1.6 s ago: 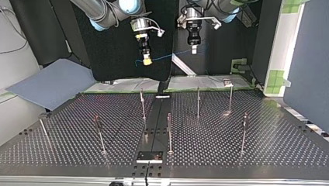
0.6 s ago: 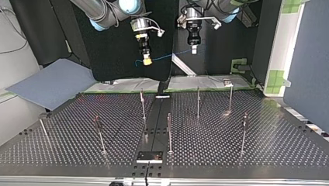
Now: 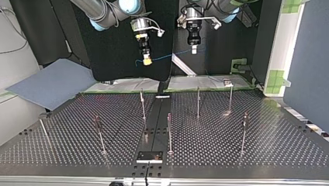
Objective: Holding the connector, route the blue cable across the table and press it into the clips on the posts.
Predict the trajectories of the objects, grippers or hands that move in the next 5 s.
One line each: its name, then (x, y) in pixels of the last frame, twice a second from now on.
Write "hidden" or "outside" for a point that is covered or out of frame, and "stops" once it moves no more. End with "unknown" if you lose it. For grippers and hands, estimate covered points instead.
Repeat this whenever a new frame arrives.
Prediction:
robot's right gripper: (148, 61) (148, 61) (148, 61) (148, 61) (148, 61) (148, 61) (148, 61) (148, 62) (148, 62) (149, 53) (150, 52)

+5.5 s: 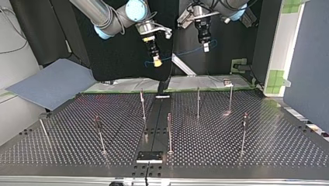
blue cable: (198, 49) (203, 58) (210, 65) (218, 73) (223, 82) (226, 90) (226, 98) (227, 101) (233, 104) (234, 109) (235, 113)
robot's left gripper: (206, 51) (215, 62) (231, 69) (248, 80) (257, 86) (257, 98) (255, 108) (253, 114) (263, 113) (263, 119) (266, 128)
robot's right gripper: (158, 62) (165, 67) (168, 74) (174, 78) (180, 86) (187, 96) (190, 104) (202, 105) (205, 108) (204, 114) (203, 115)

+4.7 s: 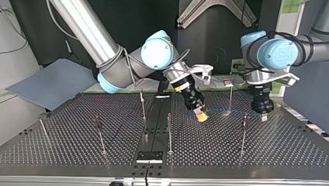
blue cable: (234, 110) (235, 115) (235, 118) (234, 120) (232, 120) (230, 119) (229, 119) (229, 119) (229, 120) stops
robot's left gripper: (265, 120) (270, 133) (269, 137) (268, 136) (272, 122) (260, 105) (251, 106) (241, 111) (233, 120) (228, 129) (231, 129)
robot's right gripper: (203, 114) (202, 120) (198, 125) (195, 126) (194, 125) (194, 124) (193, 124) (193, 124) (193, 126) (189, 127) (189, 128)

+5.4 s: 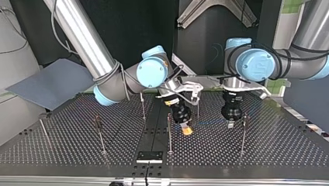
blue cable: (227, 120) (228, 109) (229, 98) (229, 93) (230, 94) (230, 95) (229, 97) (228, 100) (227, 103) stops
robot's left gripper: (231, 127) (228, 112) (221, 96) (217, 83) (212, 82) (209, 84) (210, 89) (213, 98) (215, 108) (217, 111) (212, 107)
robot's right gripper: (188, 127) (188, 117) (185, 109) (182, 96) (179, 86) (175, 88) (174, 90) (171, 95) (166, 98) stops

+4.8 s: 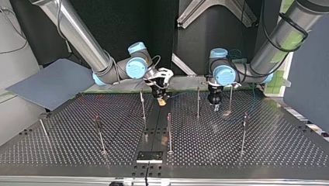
robot's left gripper: (215, 108) (212, 104) (214, 90) (202, 84) (197, 89) (190, 91) (185, 93) (183, 95) (182, 103) stops

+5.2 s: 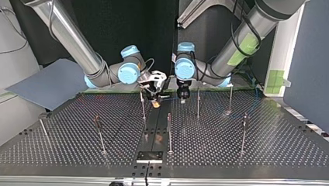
blue cable: (219, 99) (217, 100) (215, 100) (212, 99) (210, 99) (211, 102) (211, 106) (210, 112) (209, 116) stops
robot's left gripper: (183, 102) (182, 105) (183, 109) (182, 109) (183, 113) (188, 117) (188, 126) (186, 134) (191, 137) (188, 131) (188, 118)
robot's right gripper: (158, 101) (150, 109) (145, 110) (136, 110) (129, 112) (133, 111) (132, 115) (127, 123) (124, 131) (123, 130) (118, 131)

